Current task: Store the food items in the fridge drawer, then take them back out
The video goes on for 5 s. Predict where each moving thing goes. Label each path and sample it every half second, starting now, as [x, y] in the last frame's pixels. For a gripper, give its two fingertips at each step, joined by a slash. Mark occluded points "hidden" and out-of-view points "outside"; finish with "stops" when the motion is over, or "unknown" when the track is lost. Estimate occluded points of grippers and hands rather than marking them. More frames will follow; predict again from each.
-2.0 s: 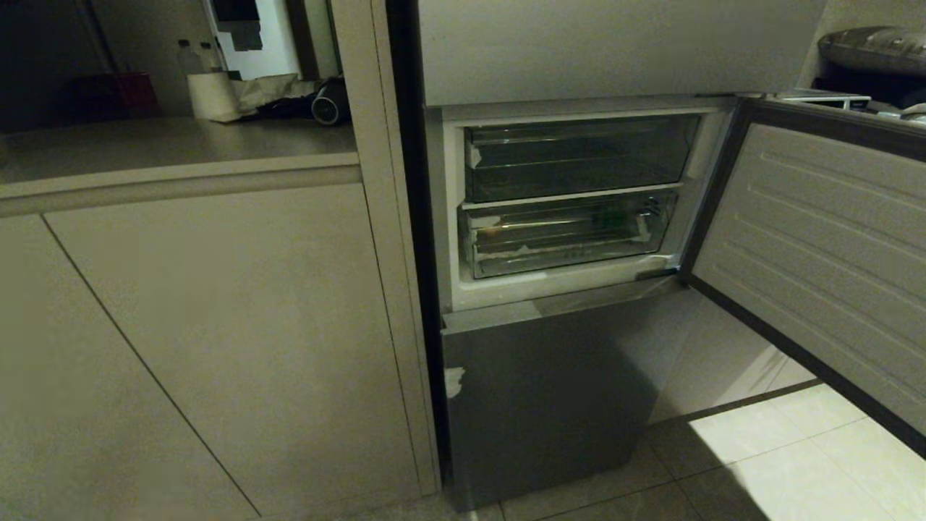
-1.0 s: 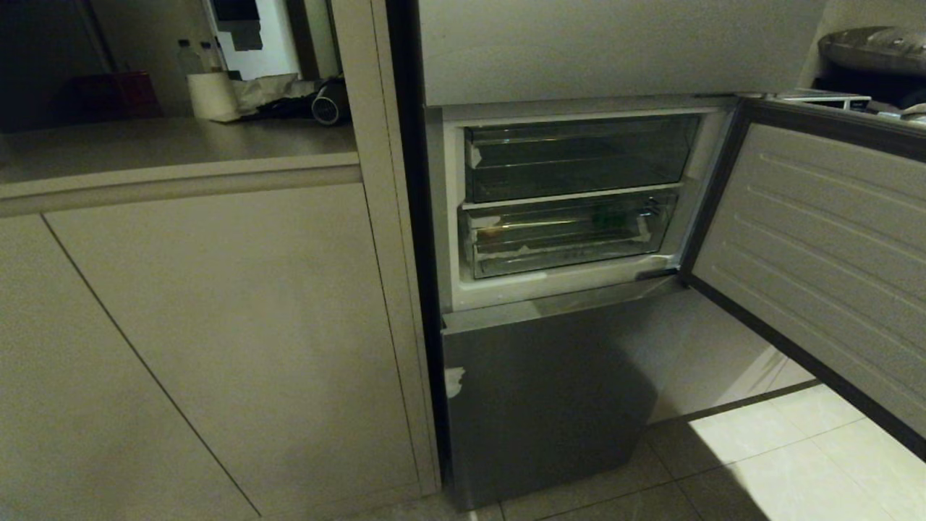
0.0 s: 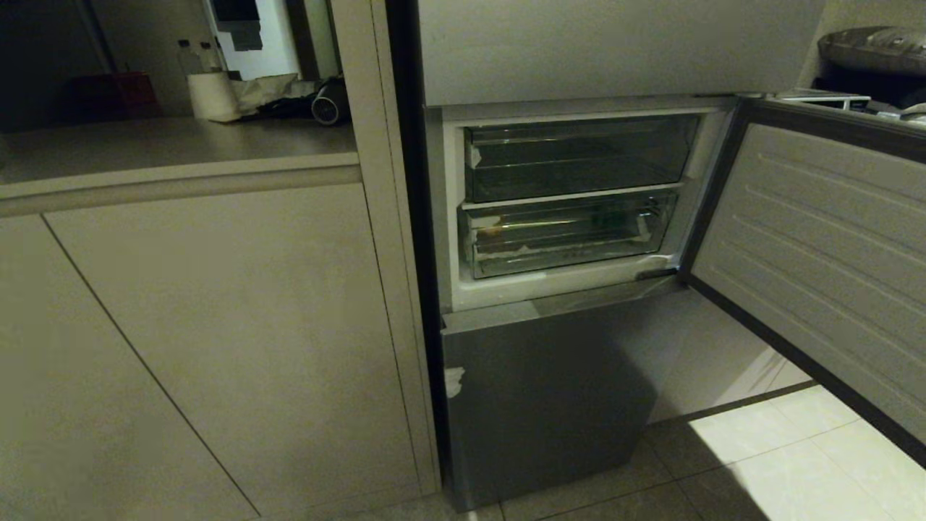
silver fridge door with tape: [845, 250] [842, 258] [839, 272] [838, 277] [840, 268] [843, 257] [845, 249] [845, 250] [842, 263] [835, 282] [829, 293]

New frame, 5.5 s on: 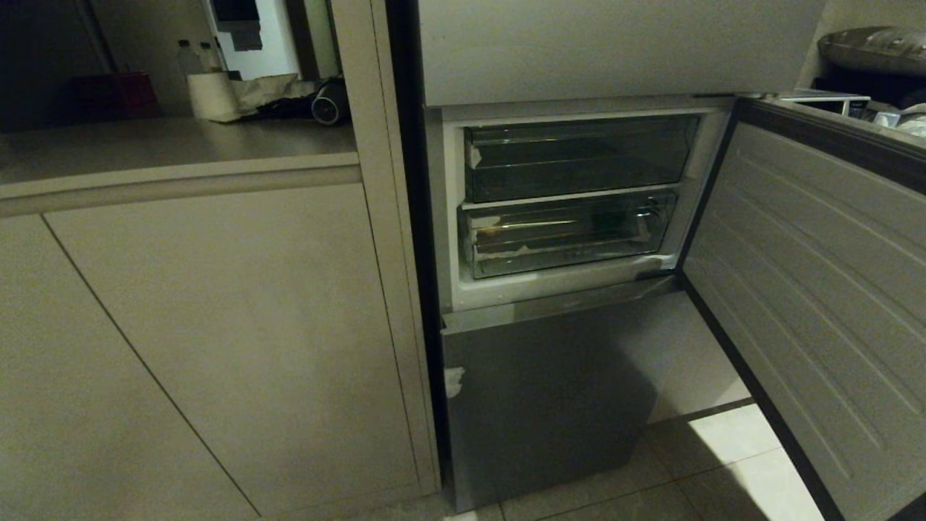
silver fridge door with tape: [831, 291] [832, 290] [826, 298] [805, 309] [747, 305] [683, 288] [635, 258] [606, 224] [596, 211] stops
robot's right gripper: outside outside outside outside [848, 316]/[848, 317] [745, 258]/[746, 259] [656, 218]/[657, 218] [588, 183]/[589, 183] [589, 196]/[591, 196] [681, 223]/[683, 223] outside

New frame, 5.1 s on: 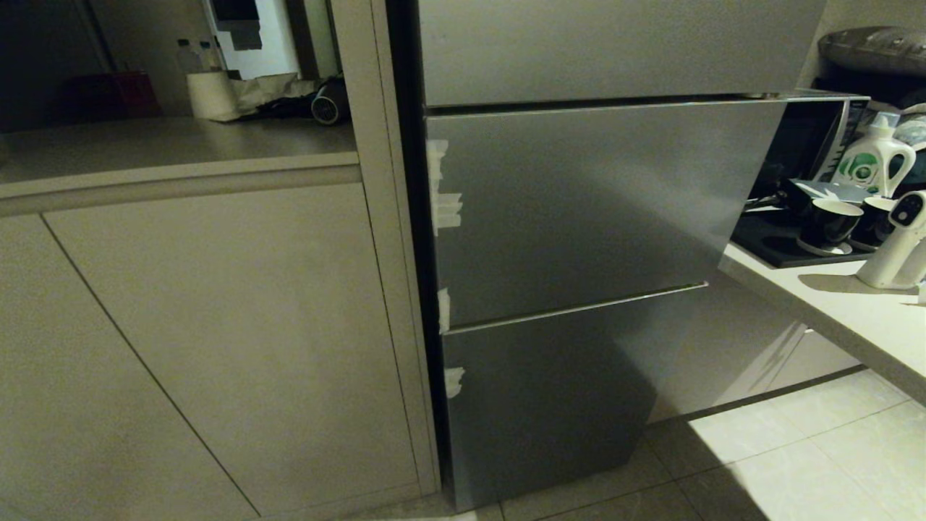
silver fridge door with tape: [596, 211] [596, 211] [596, 211] [596, 211] [537, 214] [448, 218] [359, 222] [347, 223] stops
robot's left gripper: outside outside outside outside outside outside outside outside [100, 278]/[104, 277] [103, 238]/[106, 237] [139, 228]/[141, 226]

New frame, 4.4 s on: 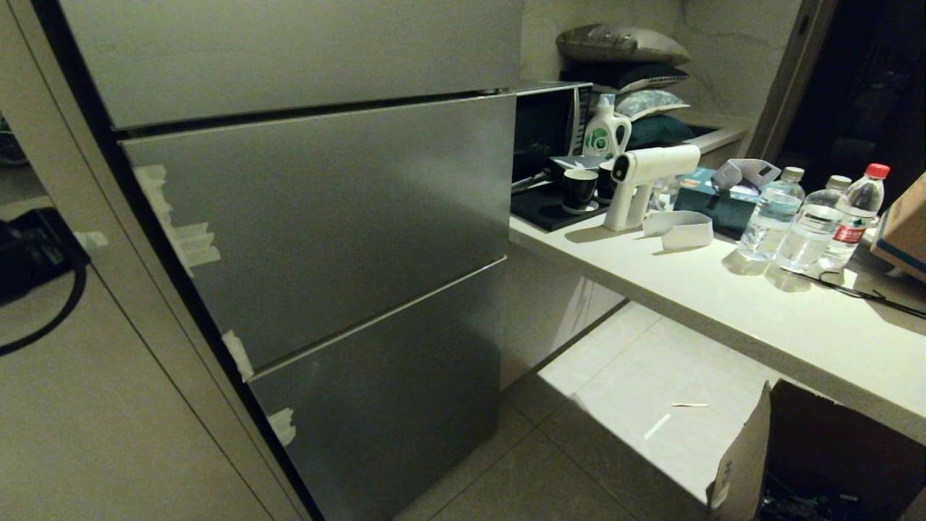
silver fridge door with tape: [347, 223] [347, 223] [347, 223] [347, 223] [348, 223] [352, 225] [354, 229] [363, 241] [449, 255] [556, 269] [629, 270]
robot's left gripper: [95, 238]/[98, 237] [137, 233]/[139, 231] [143, 219]/[145, 217] [156, 212]/[157, 210] [181, 220]/[182, 219] [197, 240]/[198, 239] [185, 247]/[187, 245] [196, 270]/[198, 267] [245, 296]/[246, 294] [266, 319]/[267, 317] [151, 401]/[152, 402]

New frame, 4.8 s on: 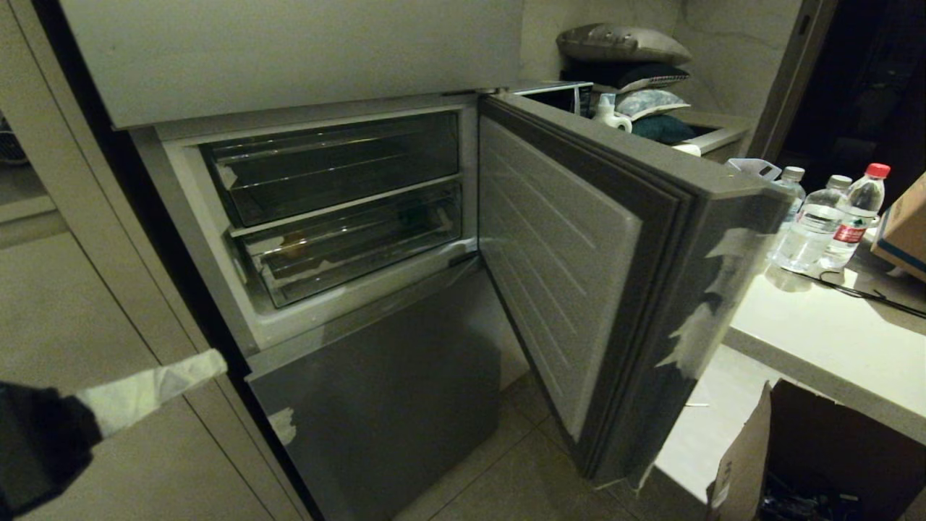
silver fridge door with tape: [619, 278] [643, 259] [666, 240] [676, 234] [676, 234] [752, 244] [847, 251] hidden hidden hidden hidden
robot's left gripper: [213, 339]/[214, 338] [56, 480]/[60, 481] outside outside outside outside stops

